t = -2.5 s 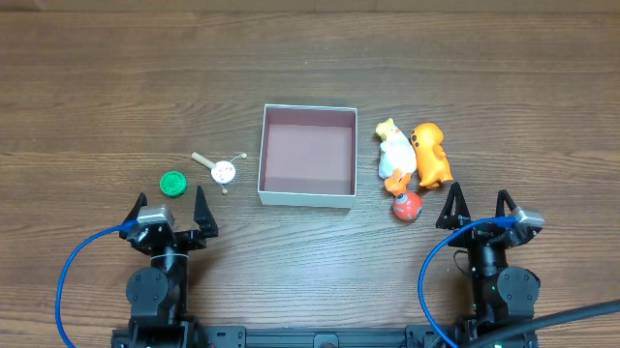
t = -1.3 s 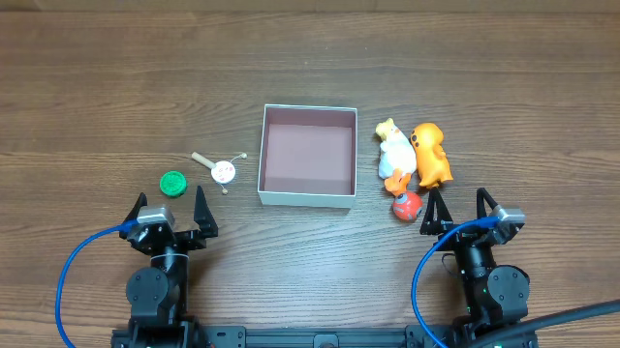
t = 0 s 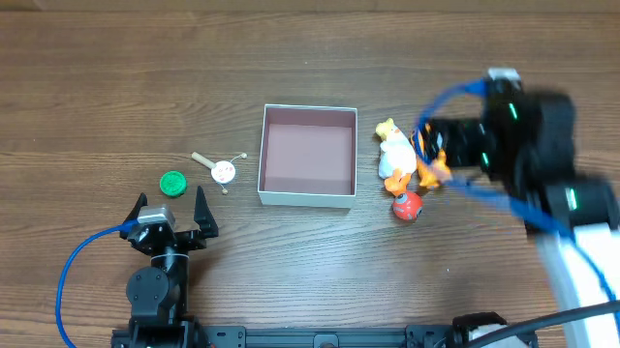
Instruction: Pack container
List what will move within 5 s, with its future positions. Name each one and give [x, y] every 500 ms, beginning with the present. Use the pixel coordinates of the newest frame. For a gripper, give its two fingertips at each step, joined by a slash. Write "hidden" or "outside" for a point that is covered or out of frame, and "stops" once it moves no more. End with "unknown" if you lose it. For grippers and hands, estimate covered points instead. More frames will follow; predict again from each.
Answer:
white plush duck: [395, 156] [395, 156] [395, 156] [395, 156] [394, 156] [394, 139] [373, 116] [327, 132] [308, 139] stops
robot's right gripper: [421, 127]/[474, 123] [379, 132]/[424, 126] [376, 141]/[422, 136] [386, 153]/[420, 150] [392, 162]/[407, 161] [403, 155]/[404, 155] [356, 127]/[357, 127] [319, 138]/[320, 137] [317, 143]/[318, 143] [317, 144]/[318, 144] [313, 149]/[314, 149]

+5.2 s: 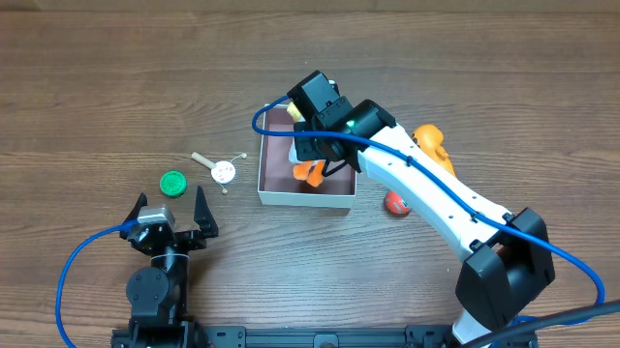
white plush duck: [305, 144] [311, 145] [311, 143] [296, 139] [288, 140] [287, 150] [288, 154] stops
robot's right gripper: [313, 148]/[313, 148] [324, 151]/[325, 151] [320, 147]/[321, 147] [304, 145]/[305, 145] [291, 145]/[292, 145] [293, 154]/[294, 154] [289, 162]/[297, 160] [276, 165]/[305, 160] [303, 143]/[338, 137] [429, 121]/[483, 126] [429, 133]/[479, 135]

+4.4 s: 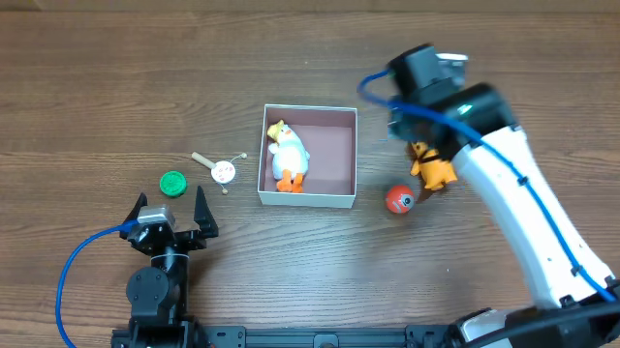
orange toy dinosaur: [433, 157] [433, 157] [433, 157] [433, 157] [432, 157] [430, 157] [414, 141] [399, 125] [367, 135] [326, 161] [314, 169]
robot's right gripper: [413, 123]/[466, 126] [433, 128]/[484, 130] [423, 162]/[464, 163] [424, 169]/[455, 170] [424, 166]/[449, 167] [427, 169]/[442, 170] [443, 153]/[444, 153] [432, 123]/[433, 123] [363, 143]/[363, 143] [333, 164]/[334, 163] [326, 168]/[327, 167]

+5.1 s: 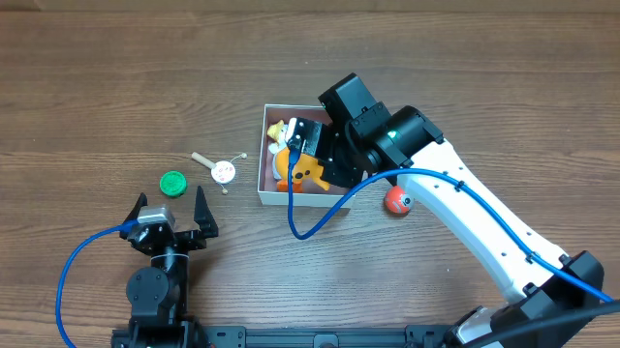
orange toy dinosaur: [313, 169] [315, 154] [318, 139] [319, 134] [320, 135] [321, 135] [321, 135] [322, 136] stops
robot's right gripper: [323, 166]/[324, 165] [314, 144]/[314, 143] [327, 135]/[327, 134] [323, 139]/[323, 138] [318, 150]/[329, 127] [319, 125]/[329, 110] [300, 116]/[300, 116] [294, 131]/[294, 131] [302, 145]/[302, 145] stops

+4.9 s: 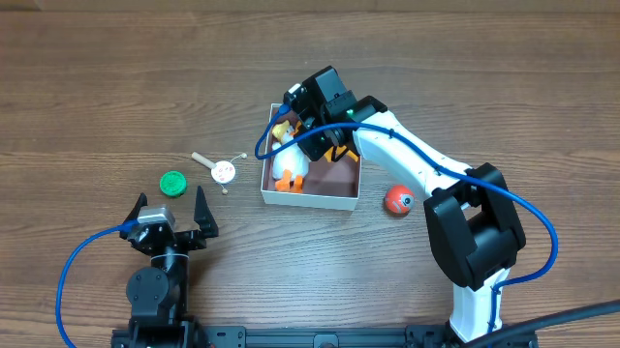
robot's right gripper: [302, 146]/[302, 146] [305, 123]/[305, 123] [370, 139]/[419, 122] [388, 146]/[440, 140] [392, 176]/[431, 183] [393, 197]/[430, 206] [392, 199]/[424, 207] [410, 211]/[413, 212] [379, 147]/[384, 147] [334, 171]/[339, 170] [334, 183]/[340, 181]

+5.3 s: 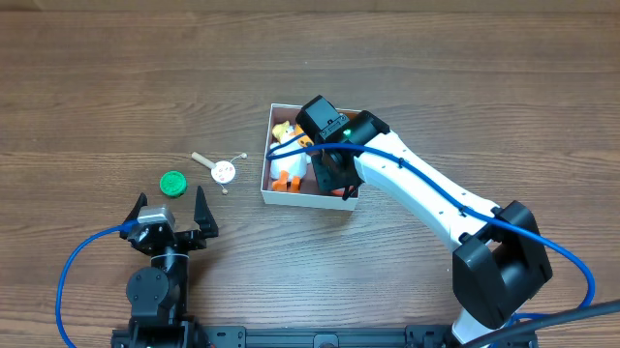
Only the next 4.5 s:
robot's left gripper: [147, 193]/[199, 187] [147, 193]/[199, 187] [147, 193]/[199, 187] [147, 193]/[199, 188] [147, 193]/[199, 187] [147, 193]/[199, 187] [162, 191]/[211, 189] [190, 196]/[228, 194] [154, 182]/[204, 167] [182, 167]/[227, 151]
robot's right gripper: [332, 186]/[348, 181] [327, 188]/[354, 179] [326, 188]/[355, 178] [331, 161]/[364, 154] [414, 145]/[465, 153] [434, 142]/[485, 154] stops

